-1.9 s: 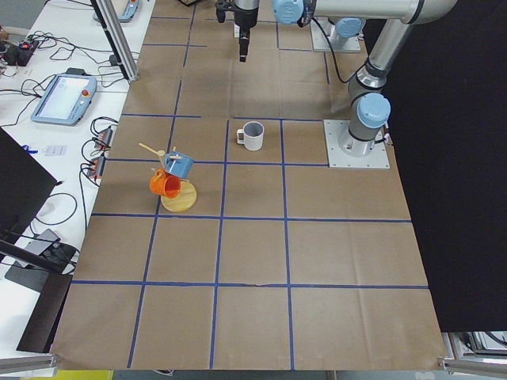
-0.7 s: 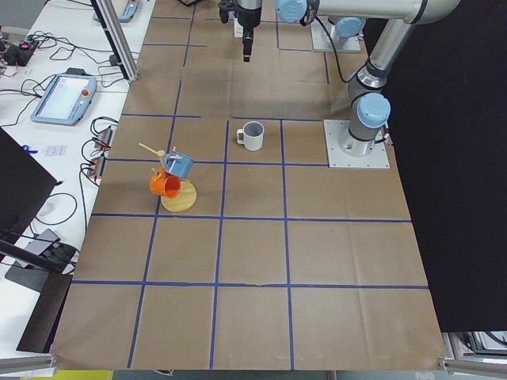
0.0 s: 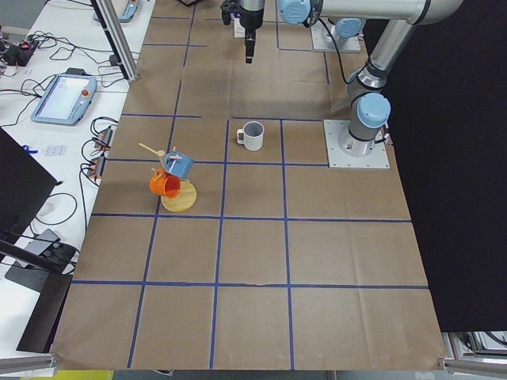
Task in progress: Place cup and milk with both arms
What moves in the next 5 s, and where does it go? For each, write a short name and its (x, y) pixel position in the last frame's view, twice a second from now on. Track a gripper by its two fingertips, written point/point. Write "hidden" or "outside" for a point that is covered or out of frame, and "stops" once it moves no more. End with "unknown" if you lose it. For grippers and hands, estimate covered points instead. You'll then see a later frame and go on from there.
white mug: (252, 136) (252, 136) (252, 136) (252, 136) (249, 134) (246, 131) (233, 116) (208, 88) (199, 82) (191, 77) (190, 76)
robot's left gripper: (250, 68)/(249, 53) (252, 110)/(252, 93) (253, 136)/(254, 119) (250, 144)/(251, 127) (253, 145)/(254, 132) (250, 137)/(250, 136) (234, 118)/(234, 117) (208, 91)/(209, 90) (192, 77)/(193, 77) stops

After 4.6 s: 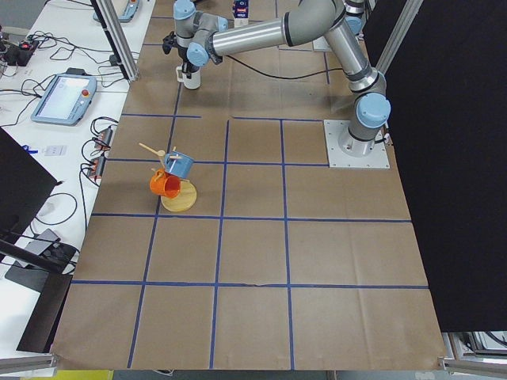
blue and white milk carton: (241, 17) (241, 17) (241, 17) (241, 17) (241, 17) (241, 17) (241, 17) (241, 17) (238, 15) (232, 9) (225, 4)
robot's left gripper: (190, 79)/(190, 78) (191, 80)/(191, 80) (191, 83)/(192, 78) (193, 74)/(197, 61) (217, 47)/(220, 33) (238, 32)/(239, 17) (246, 36)/(246, 22) stops
robot's right gripper: outside outside outside outside outside outside (239, 3)/outside (239, 8)/outside (240, 9)/(240, 2) (238, 4)/outside outside

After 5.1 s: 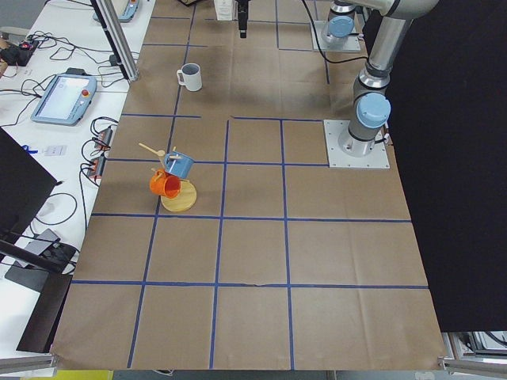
blue and white milk carton: (223, 2) (209, 21) (195, 40) (195, 54) stops
robot's right gripper: outside (202, 9)/(203, 4) (193, 34)/(195, 29) (192, 49)/(195, 43) (190, 49)/(193, 40) (189, 37)/(194, 25) (196, 21)/(200, 9) outside outside outside outside

